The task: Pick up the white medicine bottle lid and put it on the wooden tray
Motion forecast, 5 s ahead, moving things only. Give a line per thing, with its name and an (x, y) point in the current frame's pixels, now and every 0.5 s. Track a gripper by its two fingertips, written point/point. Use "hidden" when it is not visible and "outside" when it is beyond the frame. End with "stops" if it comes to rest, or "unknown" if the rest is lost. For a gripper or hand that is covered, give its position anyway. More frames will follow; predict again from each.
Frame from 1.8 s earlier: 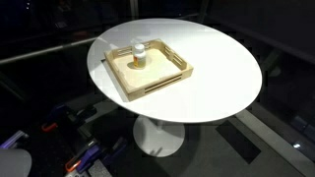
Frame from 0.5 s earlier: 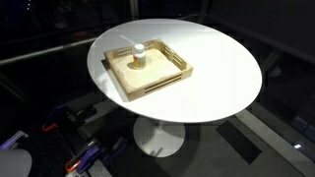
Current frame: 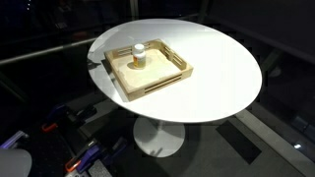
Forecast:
gripper: outside (127, 1)/outside (133, 12)/(123, 4) (137, 28)/(128, 18) (138, 41)/(130, 30) (140, 51)/(132, 40) (140, 54)/(132, 43) (142, 54)/(134, 43) (143, 52)/(136, 42) (143, 52)/(137, 45) (143, 52)/(137, 45)

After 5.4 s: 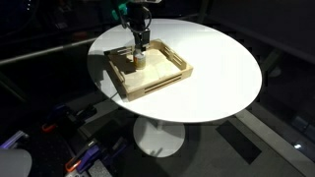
white medicine bottle lid: (139, 47) (139, 47) (140, 47) (140, 47) (140, 47) (140, 47) (140, 47) (141, 45) (143, 44) (147, 44) (156, 49)
gripper: (143, 51)/(138, 45) (143, 51)/(138, 45) (143, 50)/(139, 45) (144, 44)/(139, 39) (145, 43)/(138, 35) (145, 47)/(136, 37) (143, 51)/(138, 45) (143, 49)/(139, 44) (143, 45)/(139, 41) (149, 47)/(144, 42) (158, 52)/(154, 48)

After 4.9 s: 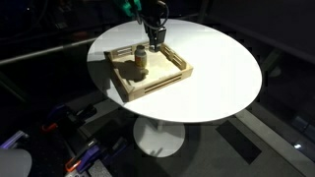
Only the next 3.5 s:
white medicine bottle lid: (155, 48) (159, 55) (158, 62) (158, 67) (158, 74) stops
gripper: (157, 52)/(153, 47) (162, 59)/(158, 54) (161, 66)/(157, 61) (161, 70)/(157, 65) (163, 70)/(155, 59) (165, 60)/(157, 49) (154, 39)/(144, 28) (133, 12)/(121, 1)

